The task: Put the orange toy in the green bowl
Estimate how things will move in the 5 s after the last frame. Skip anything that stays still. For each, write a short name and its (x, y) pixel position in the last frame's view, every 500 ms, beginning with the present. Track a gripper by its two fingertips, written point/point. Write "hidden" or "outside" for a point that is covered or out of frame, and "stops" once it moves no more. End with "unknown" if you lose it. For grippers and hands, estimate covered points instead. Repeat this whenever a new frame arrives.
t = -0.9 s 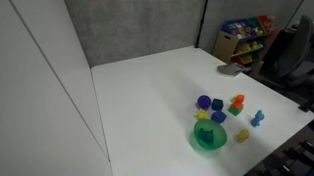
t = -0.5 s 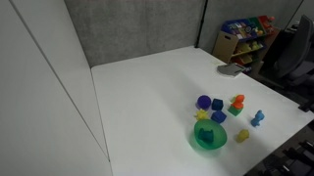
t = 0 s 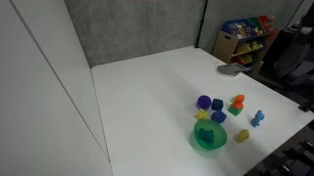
orange toy figure: (238, 102) (238, 102) (238, 102) (238, 102) (238, 102) (238, 102) (238, 102) (238, 102) (238, 102) (238, 101) (237, 91)
gripper: (309, 45)/(301, 45) (282, 46)/(269, 51) (271, 58)/(256, 63) (266, 68)/(251, 72) (260, 78)/(245, 81) (255, 90)/(241, 94) (248, 94)/(235, 97) (245, 95)/(233, 99) (246, 98)/(234, 101) (242, 98)/(235, 100) (240, 88)/(234, 90)

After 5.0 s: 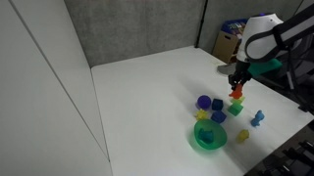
orange toy figure: (237, 91) (231, 91) (226, 104) (220, 117) (215, 131) (212, 133) (208, 135) (205, 136) stops
gripper: (240, 88)/(234, 90) (233, 85)/(227, 88) (230, 99)/(224, 103) (227, 117)/(222, 122) (219, 125)/(214, 129) (218, 116)/(208, 124) (225, 99)/(213, 107) (244, 78)/(228, 85) (260, 59)/(244, 64) (276, 39)/(260, 41) (311, 27)/(290, 29)

